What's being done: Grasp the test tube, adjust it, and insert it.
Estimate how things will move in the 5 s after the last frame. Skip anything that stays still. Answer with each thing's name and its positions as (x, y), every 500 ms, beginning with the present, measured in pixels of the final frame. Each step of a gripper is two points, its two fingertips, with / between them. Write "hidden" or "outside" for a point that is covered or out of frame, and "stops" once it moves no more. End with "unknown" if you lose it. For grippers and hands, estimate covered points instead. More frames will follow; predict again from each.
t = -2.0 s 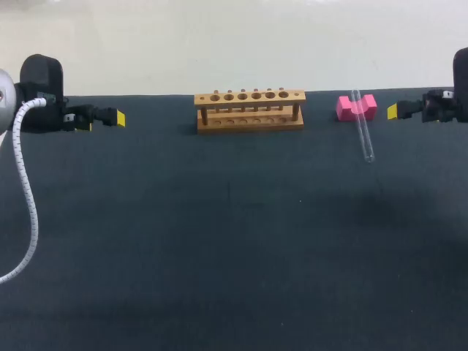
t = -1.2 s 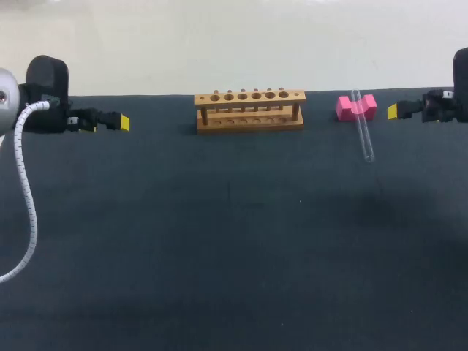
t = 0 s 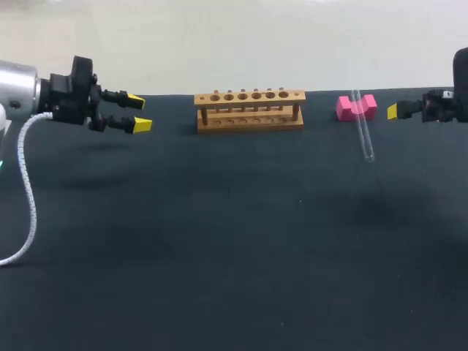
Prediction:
robot's left gripper: (142, 106)/(149, 126) (155, 102)/(163, 123) stops
robot's right gripper: (390, 116)/(423, 119) (390, 116)/(423, 119) (390, 116)/(423, 119) (390, 116)/(423, 119) (384, 111)/(421, 110) (374, 118)/(414, 119) (370, 121)/(410, 122) (369, 122)/(411, 122) (367, 123)/(410, 117) (377, 126)/(420, 117) (382, 125)/(425, 114)

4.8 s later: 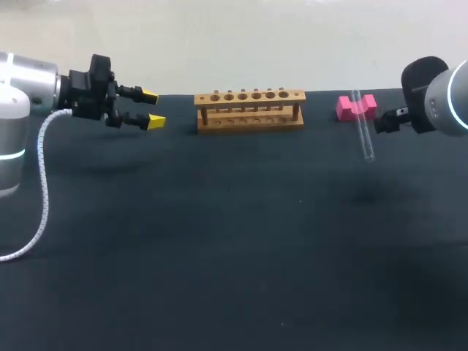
clear glass test tube: (363, 126) (363, 126) (363, 126) (363, 126) (363, 126) (363, 126) (363, 126) (362, 125) (361, 124) (361, 120) (366, 106)
robot's right gripper: (382, 127)/(425, 116) (382, 124)/(426, 114) (380, 125)/(424, 114) (357, 118)/(398, 112) (345, 122)/(383, 118) (341, 123)/(378, 121) (345, 126)/(381, 125) (353, 127)/(371, 127) (356, 127)/(364, 127) (356, 123)/(365, 123) (358, 105)/(367, 105)

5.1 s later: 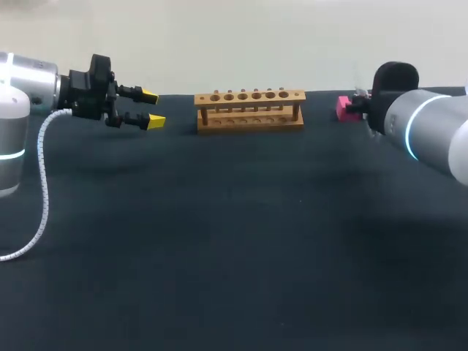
clear glass test tube: (367, 103) (368, 102) (344, 105) (321, 108) (287, 112) (277, 113) (276, 114) (275, 116) (274, 118) (273, 116) (273, 113)
robot's right gripper: (357, 102)/(366, 102) (358, 100)/(367, 100) (342, 101)/(352, 101) (313, 101)/(323, 102) (281, 108)/(290, 109) (271, 112)/(280, 113) (267, 114)/(276, 116) (266, 115)/(275, 117) (265, 119)/(273, 120) (263, 121)/(271, 122) (263, 116)/(271, 117)

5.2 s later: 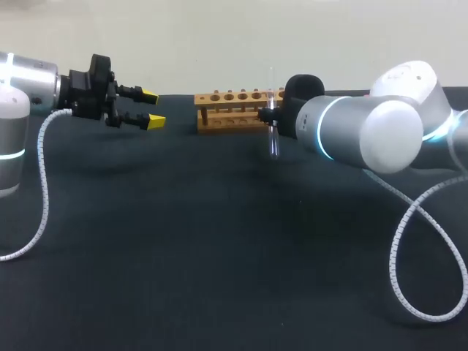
clear glass test tube: (273, 114) (274, 118) (273, 117) (274, 116) (273, 118) (274, 122) (273, 122) (275, 121) (281, 121) (291, 117) (291, 118)
robot's right gripper: (264, 116)/(272, 118) (266, 121)/(274, 122) (265, 120)/(274, 121) (268, 121)/(277, 122) (268, 125)/(277, 125) (266, 128)/(275, 128) (267, 129)/(276, 130) (265, 128)/(275, 129) (274, 129)/(283, 130) (286, 126)/(296, 128) (286, 127)/(297, 129)

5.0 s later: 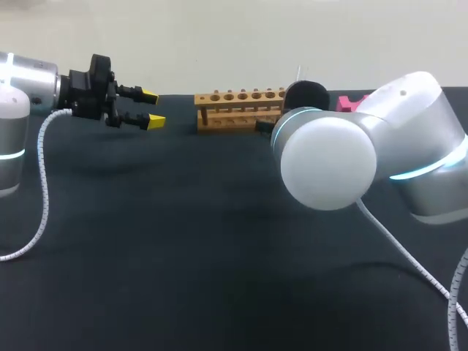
clear glass test tube: (291, 118) (290, 122) (289, 122) (287, 122) (284, 119) (280, 116) (279, 114) (277, 113) stops
robot's right gripper: (286, 127)/(297, 129) (286, 127)/(297, 129) (287, 128)/(297, 129) (284, 128)/(295, 129) (279, 124)/(289, 124) (274, 118)/(284, 118) (272, 117)/(281, 117) (272, 118)/(281, 118) (271, 121)/(280, 121) stops

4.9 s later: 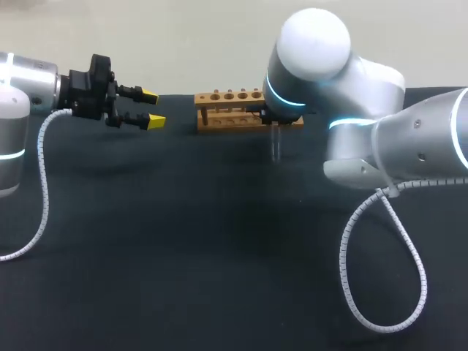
clear glass test tube: (276, 118) (280, 114) (285, 110) (288, 108) (289, 108) (289, 109) (286, 109) (280, 110) (271, 110) (269, 114) (268, 117)
robot's right gripper: (271, 124)/(280, 124) (270, 120)/(279, 120) (278, 113)/(288, 114) (283, 113)/(293, 114) (283, 114)/(293, 115) (283, 114)/(293, 115) (283, 114)/(293, 115) (272, 116)/(282, 116) (264, 118)/(274, 118) (262, 120)/(272, 120) (264, 126)/(273, 127)

